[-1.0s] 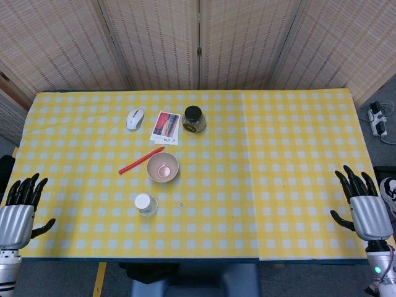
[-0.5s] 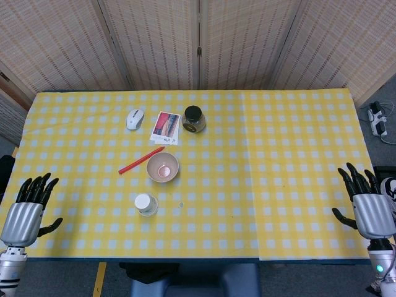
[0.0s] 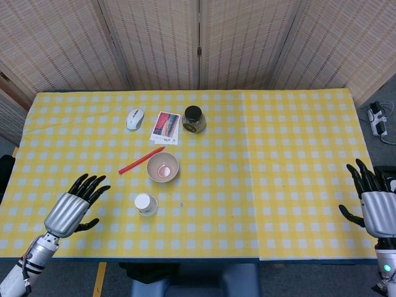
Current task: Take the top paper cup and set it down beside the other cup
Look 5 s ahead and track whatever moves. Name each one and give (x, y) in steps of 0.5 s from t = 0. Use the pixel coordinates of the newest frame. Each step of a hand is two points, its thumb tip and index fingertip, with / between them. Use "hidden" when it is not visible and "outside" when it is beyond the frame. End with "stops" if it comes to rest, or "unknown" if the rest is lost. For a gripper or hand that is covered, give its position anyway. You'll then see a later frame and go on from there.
white paper cup: (146, 204) (146, 204) (146, 204) (146, 204) (146, 204) (146, 203) (141, 198) (130, 193) (126, 204) stops
left robot hand: (98, 220)/(110, 186) (131, 217)/(149, 194) (138, 212)/(156, 191) (139, 212)/(154, 193) (140, 210)/(153, 194) (139, 209)/(151, 195) (132, 205)/(145, 190) (122, 200)/(134, 184) (119, 210)/(131, 195) stops
right robot hand: (340, 205)/(346, 165) (339, 207)/(345, 166) (342, 207)/(350, 166) (346, 206)/(355, 164) (346, 206)/(356, 166) (347, 207)/(357, 166) (348, 207)/(358, 166) (347, 207)/(357, 166) (346, 208)/(356, 167) stops

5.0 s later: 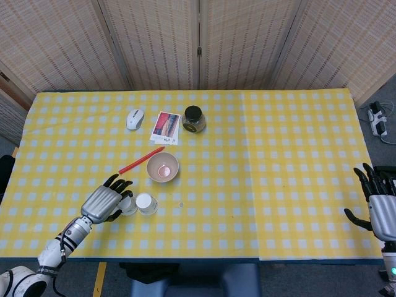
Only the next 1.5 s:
left robot hand: (121, 210)/(132, 196) (123, 211)/(134, 197) (121, 210)/(137, 186) (88, 186)/(93, 158)

